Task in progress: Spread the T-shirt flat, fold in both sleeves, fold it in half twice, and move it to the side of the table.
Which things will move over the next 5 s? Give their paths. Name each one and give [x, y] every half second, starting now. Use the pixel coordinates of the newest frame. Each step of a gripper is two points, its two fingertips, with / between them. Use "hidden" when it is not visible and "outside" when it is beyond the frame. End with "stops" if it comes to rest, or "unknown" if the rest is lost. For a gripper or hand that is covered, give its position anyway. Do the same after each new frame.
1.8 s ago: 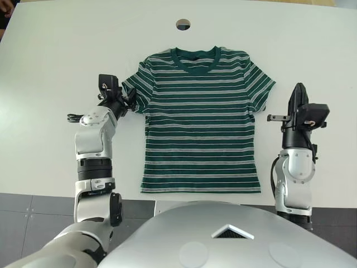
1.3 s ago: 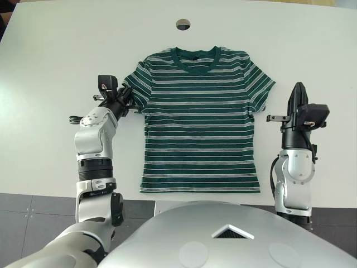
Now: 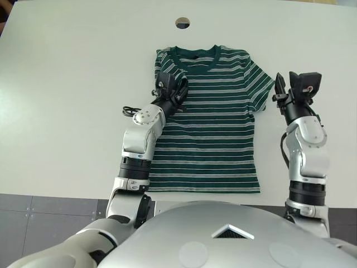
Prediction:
left gripper: [186, 78]/[184, 78] [173, 18]/[158, 18] [168, 22]/[154, 22] [163, 25]/[149, 26] [159, 27]/[146, 29] [159, 27]/[145, 29] [158, 26]/[145, 27] [158, 25]/[144, 27] [160, 36]/[146, 34] [165, 61]/[151, 49] [164, 93]/[151, 76]
right gripper: [278, 72]/[291, 71] [269, 87]/[272, 88] [250, 87]/[253, 87] [232, 87]/[234, 87] [225, 83]/[229, 82] [256, 76]/[265, 77] [263, 82]/[267, 86] [256, 75]/[259, 74] [250, 69]/[255, 65] [244, 77]/[254, 66] [242, 95]/[255, 83]

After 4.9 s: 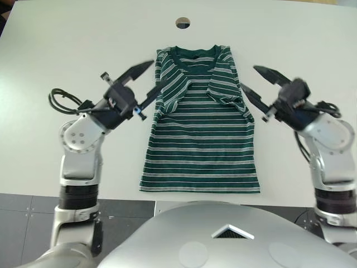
green striped T-shirt: [200, 123] [200, 123] [200, 123] [200, 123] [202, 100] [198, 80] [194, 75] [193, 75] [193, 76] [201, 88] [208, 115]
left gripper: [168, 82]/[155, 60] [146, 139]/[139, 141] [152, 164]/[147, 177] [159, 168]/[155, 175] [155, 113]/[153, 117] [148, 54]/[146, 57] [156, 41]/[153, 46] [167, 61]/[164, 65] [177, 87]/[176, 90] [177, 102]/[176, 104] [176, 109]/[174, 111]
right gripper: [240, 83]/[253, 66] [252, 142]/[260, 148] [244, 167]/[252, 183] [243, 174]/[247, 178] [261, 110]/[264, 115] [256, 64]/[257, 68] [254, 43]/[258, 49] [243, 54]/[246, 59] [229, 71]/[231, 74] [231, 103]/[232, 106] [217, 143]/[219, 146]

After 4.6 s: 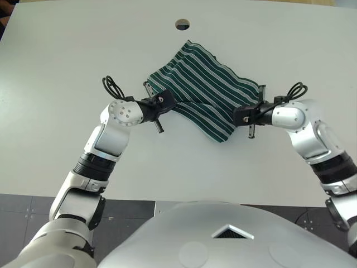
green striped T-shirt: [205, 93] [209, 117] [210, 122] [210, 122] [210, 122] [211, 123] [211, 123] [213, 122] [216, 120] [219, 119] [218, 115]
left gripper: [174, 102]/[173, 104] [177, 109]/[175, 111] [176, 116]/[175, 120] [168, 136]/[167, 142] [178, 148]/[175, 156] [183, 150]/[179, 158] [180, 145]/[176, 159] [181, 132]/[178, 144] [183, 118]/[180, 125] [184, 103]/[183, 107] [188, 92]/[187, 96]
right gripper: [234, 113]/[235, 116] [216, 141]/[218, 144] [222, 135]/[225, 140] [247, 137]/[251, 148] [238, 141]/[250, 153] [233, 151]/[239, 156] [233, 154]/[237, 156] [236, 147]/[240, 149] [240, 139]/[244, 141] [245, 132]/[248, 132] [242, 109]/[246, 108]

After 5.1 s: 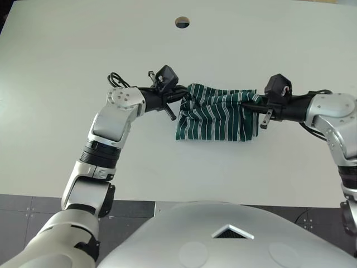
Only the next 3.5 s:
green striped T-shirt: [218, 114] [229, 100] [234, 99] [233, 96] [232, 93] [254, 95] [293, 102] [304, 107]
left gripper: [189, 90]/[187, 94] [184, 69]/[186, 73] [200, 80]/[199, 83] [202, 74]/[202, 77] [204, 68]/[205, 71] [191, 39]/[186, 41] [157, 8]/[145, 8] [127, 28]/[120, 26]
right gripper: [241, 104]/[245, 103] [252, 89]/[256, 85] [265, 82]/[268, 79] [250, 88]/[253, 87] [235, 94]/[237, 96] [250, 101]/[252, 104] [301, 87]/[304, 89] [338, 41]/[343, 40]

